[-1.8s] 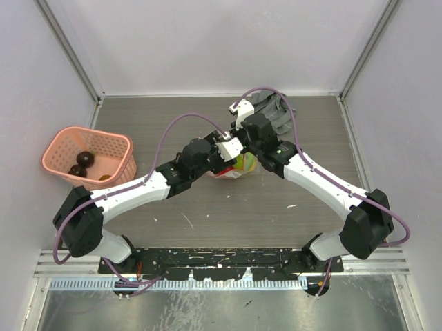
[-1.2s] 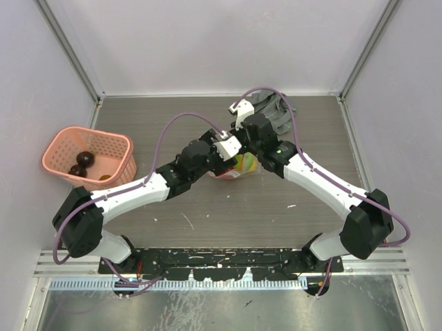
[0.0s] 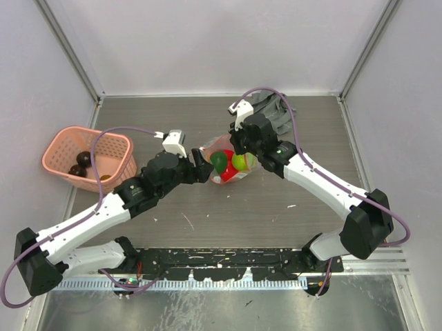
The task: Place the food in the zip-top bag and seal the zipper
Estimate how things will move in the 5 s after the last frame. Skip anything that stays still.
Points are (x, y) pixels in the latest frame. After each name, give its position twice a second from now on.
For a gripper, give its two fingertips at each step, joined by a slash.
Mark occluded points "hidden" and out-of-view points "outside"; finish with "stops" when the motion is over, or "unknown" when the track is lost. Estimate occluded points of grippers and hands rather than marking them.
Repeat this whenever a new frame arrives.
clear zip-top bag: (231, 159) (231, 159) (229, 160) (222, 161) (222, 161) (226, 160) (231, 162) stops
dark green avocado: (219, 162) (218, 161) (216, 160) (211, 156) (213, 155) (218, 152) (220, 155) (219, 158) stops
robot's left gripper: (194, 165)/(212, 165) (205, 173)/(213, 171) (213, 168)/(213, 168) (205, 150)/(205, 150) (206, 158)/(207, 158) (203, 156)/(204, 155) (194, 154)/(202, 152) (145, 149)/(168, 136) (102, 157)/(121, 138) (93, 172)/(112, 153) (100, 182)/(117, 166)

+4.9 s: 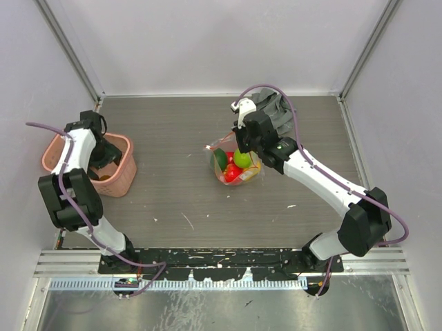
brown kiwi: (104, 181) hidden hidden hidden (102, 177) (102, 176) (96, 175) stops
robot's left gripper: (99, 181)/(116, 165) (107, 190)/(121, 175) (112, 188)/(122, 178) (101, 179)/(113, 166) (97, 184)/(109, 170) (103, 183)/(109, 175) (99, 176)/(103, 171) (94, 181)/(105, 168) (97, 182)/(107, 170) (101, 178)/(105, 173) (98, 170)/(101, 166)

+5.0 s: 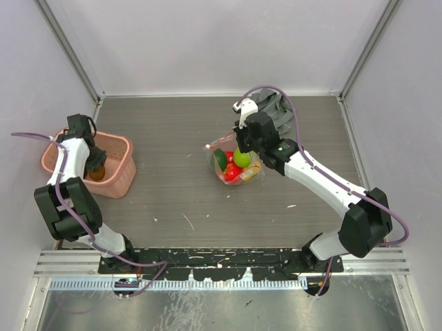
brown kiwi: (97, 172) (97, 172) (98, 172) (99, 170) (101, 167) (100, 165) (100, 164) (101, 164) hidden hidden (102, 159)
robot's left gripper: (97, 170)/(101, 166) (93, 178)/(105, 163) (93, 182)/(105, 168) (100, 175)/(109, 164) (105, 172)/(112, 164) (103, 171)/(108, 166) (101, 162)/(106, 158) (93, 168)/(106, 156) (94, 173)/(108, 161) (97, 168)/(106, 161) (94, 161)/(106, 152)

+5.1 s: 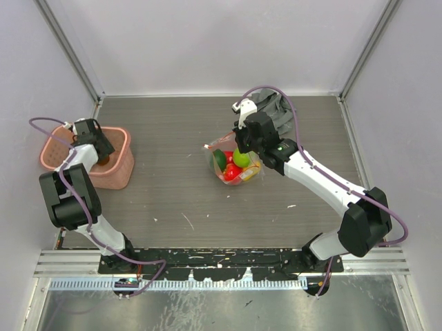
pink plastic basket: (88, 155) (90, 153) (93, 149) (95, 147) (97, 146) stops
brown kiwi: (102, 159) (104, 156) hidden hidden hidden hidden hidden (115, 123) (157, 133) (180, 143) (203, 152)
robot's left gripper: (91, 162)/(107, 152) (95, 161)/(113, 153) (99, 153)/(115, 149) (100, 152)/(117, 148) (105, 149)/(116, 147) (102, 141)/(115, 138) (97, 137)/(110, 132) (111, 134)/(122, 128) (152, 139)/(163, 139) (193, 154)/(203, 161) (214, 158)/(225, 167)
robot's right gripper: (237, 139)/(237, 139) (237, 139)/(237, 139) (236, 139)/(237, 139) (236, 140)/(236, 139) (235, 141)/(235, 141) (234, 142)/(235, 141) (233, 142)/(233, 142) (231, 142)/(232, 142) (230, 144)/(230, 144) (228, 145)/(228, 145) (228, 148)/(228, 148)

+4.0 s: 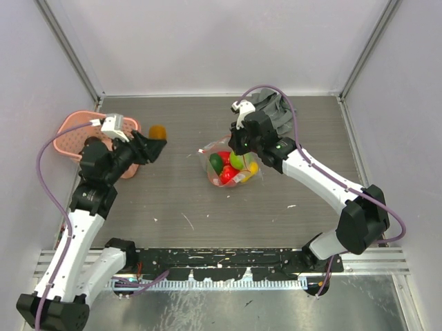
pink plastic basket: (99, 145) (99, 145) (99, 145) (99, 145) (99, 145) (99, 145) (99, 145) (99, 145) (99, 145) (102, 143) (108, 141)
brown kiwi: (157, 133) (180, 143) (203, 152) (223, 163) (225, 171) (226, 172) stops
robot's left gripper: (152, 140)/(163, 140) (194, 155)/(203, 161) (214, 158)/(225, 167) (210, 160)/(225, 169) (204, 157)/(225, 167) (190, 153)/(215, 164) (140, 138)/(169, 143) (98, 135)/(126, 133) (82, 132)/(109, 131) (95, 146)/(118, 141) (119, 145)/(139, 136)
robot's right gripper: (229, 144)/(230, 144) (228, 145)/(228, 145) (228, 148)/(228, 148) (228, 148)/(229, 148) (228, 148)/(229, 148) (230, 147)/(230, 147) (234, 150)/(235, 150) stops

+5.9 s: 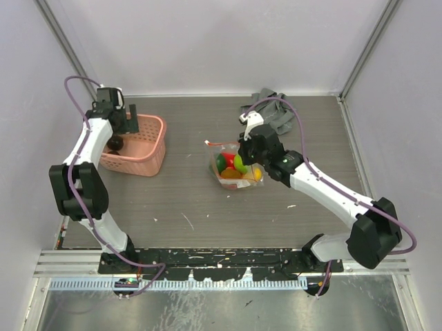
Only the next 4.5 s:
robot's left gripper: (110, 134)/(134, 131) (106, 144)/(130, 142) (106, 150)/(130, 148) (106, 152)/(127, 147) (109, 157)/(130, 151) (101, 151)/(123, 145) (105, 152)/(126, 148) (113, 148)/(127, 146) (113, 149)/(131, 146) (117, 148)/(131, 146)

